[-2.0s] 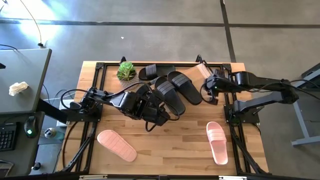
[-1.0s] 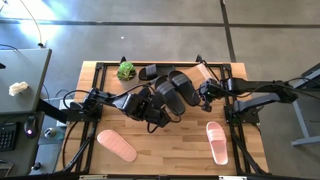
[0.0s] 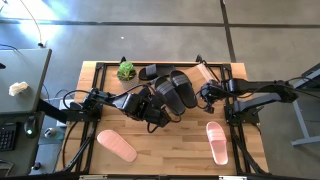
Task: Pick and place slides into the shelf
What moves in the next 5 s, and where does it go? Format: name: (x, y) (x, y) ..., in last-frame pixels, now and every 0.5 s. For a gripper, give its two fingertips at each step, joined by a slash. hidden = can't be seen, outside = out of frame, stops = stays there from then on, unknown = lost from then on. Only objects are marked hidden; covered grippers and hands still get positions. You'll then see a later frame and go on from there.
pink slide sandal: (217, 143) (217, 143) (217, 143) (217, 143) (217, 143) (217, 143) (216, 140) (207, 139) (202, 134) (204, 125) (205, 116)
robot's left gripper: (160, 100)/(165, 106) (160, 102)/(165, 109) (160, 102)/(164, 109) (160, 110)/(162, 118) (161, 112)/(162, 119) (162, 112)/(164, 120) (162, 112)/(164, 120) stops
robot's right gripper: (203, 99)/(203, 99) (217, 116)/(217, 116) (222, 132)/(222, 132) (223, 140)/(223, 140) (223, 149)/(223, 145) (221, 142)/(222, 136) (218, 132)/(218, 131) (211, 130)/(211, 130) (195, 123)/(195, 123) (204, 111)/(204, 111) (206, 104)/(206, 104)

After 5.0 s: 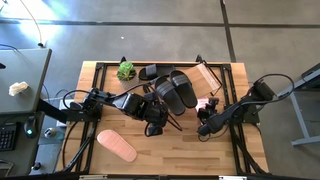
pink slide sandal: (205, 116) (205, 115) (205, 114) (205, 114) (204, 114) (204, 114) (203, 114) (203, 114) (203, 114) (203, 109) (202, 102)
robot's right gripper: (206, 104)/(206, 104) (205, 102)/(205, 102) (204, 104)/(205, 101) (204, 104)/(205, 100) (205, 108)/(205, 105) (209, 111)/(210, 107) (208, 131)/(210, 127) (211, 144)/(211, 144) (205, 136)/(205, 136) (207, 126)/(207, 126) (205, 119)/(205, 119)

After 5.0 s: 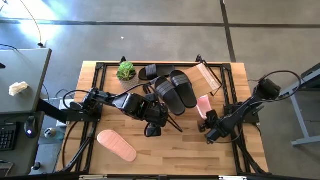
pink slide sandal: (202, 102) (202, 96) stops
pink slide sandal: (117, 145) (117, 145) (117, 145) (117, 145) (117, 145) (117, 145) (117, 145) (117, 145) (117, 145) (117, 145) (123, 149)
robot's left gripper: (161, 112)/(162, 120) (161, 112)/(162, 120) (161, 112)/(162, 120) (161, 109)/(162, 117) (153, 125)/(153, 133) (137, 148)/(137, 157) (125, 148)/(129, 154) (107, 141)/(113, 144) (103, 132)/(109, 133) (96, 130)/(102, 131) (103, 138)/(108, 139)
robot's right gripper: (205, 119)/(205, 119) (204, 111)/(204, 111) (203, 108)/(203, 108) (201, 107)/(201, 107) (197, 119)/(197, 119) (191, 137)/(191, 137) (195, 158)/(195, 158) stops

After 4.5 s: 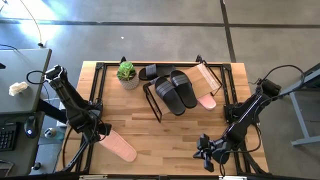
pink slide sandal: (117, 145) (123, 149) (129, 152) (133, 155) (138, 156) (146, 156) (156, 155) (156, 155) (156, 155) (157, 151) (158, 148)
robot's left gripper: (96, 130)/(102, 131) (103, 138)/(108, 139) (113, 142)/(117, 143) (116, 146)/(120, 147) (118, 151)/(123, 151) (128, 153)/(133, 152) (137, 148)/(141, 146) stops
robot's right gripper: (194, 158)/(194, 158) (194, 158)/(194, 158) (190, 156)/(190, 156) (176, 157)/(175, 154) (172, 155)/(169, 151) (173, 161)/(171, 157) (184, 168)/(181, 163) (178, 170)/(176, 166) (172, 173)/(170, 169) (173, 162)/(172, 158) (175, 155)/(175, 151)

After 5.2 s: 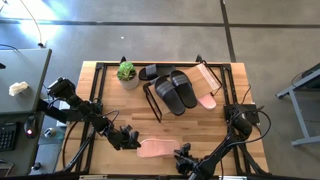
pink slide sandal: (158, 148) (157, 146) (159, 145) (162, 147) (164, 156) (160, 147) (159, 139) (159, 133) (158, 131) stops
robot's left gripper: (137, 149)/(141, 147) (137, 149)/(141, 148) (139, 148)/(141, 150) (141, 147)/(143, 150) (136, 150)/(137, 154) (132, 154)/(132, 158) (132, 152)/(133, 157) (135, 150)/(136, 154) (134, 149)/(136, 153) (137, 145)/(139, 149) (135, 141)/(140, 141)
robot's right gripper: (175, 156)/(175, 151) (172, 148)/(173, 145) (174, 145)/(174, 145) (179, 154)/(179, 154) (179, 160)/(179, 160) (172, 144)/(172, 144) (167, 134)/(167, 134) (170, 133)/(170, 129) (172, 141)/(172, 139) (165, 145)/(165, 145) (174, 150)/(174, 149)

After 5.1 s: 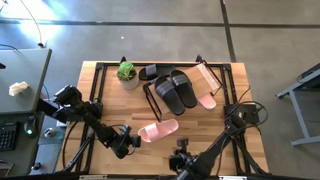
pink slide sandal: (158, 130) (158, 130) (158, 130) (160, 129) (162, 136) (166, 145) (167, 146) (168, 147) (169, 147) (169, 146) (170, 143)
robot's left gripper: (137, 142)/(141, 142) (139, 138)/(143, 137) (142, 136)/(146, 135) (144, 132)/(145, 132) (146, 137)/(146, 137) (148, 143)/(148, 143) (149, 146)/(149, 146) (149, 143)/(149, 143) (150, 143)/(150, 143) (150, 143)/(150, 143) (150, 140)/(150, 141)
robot's right gripper: (175, 152)/(175, 151) (178, 158)/(179, 157) (181, 158)/(181, 158) (183, 155)/(183, 155) (173, 175)/(173, 175) outside (174, 140)/(174, 140) (208, 124)/(208, 124) (188, 175)/(188, 175) (181, 98)/(181, 98) (204, 127)/(204, 127)

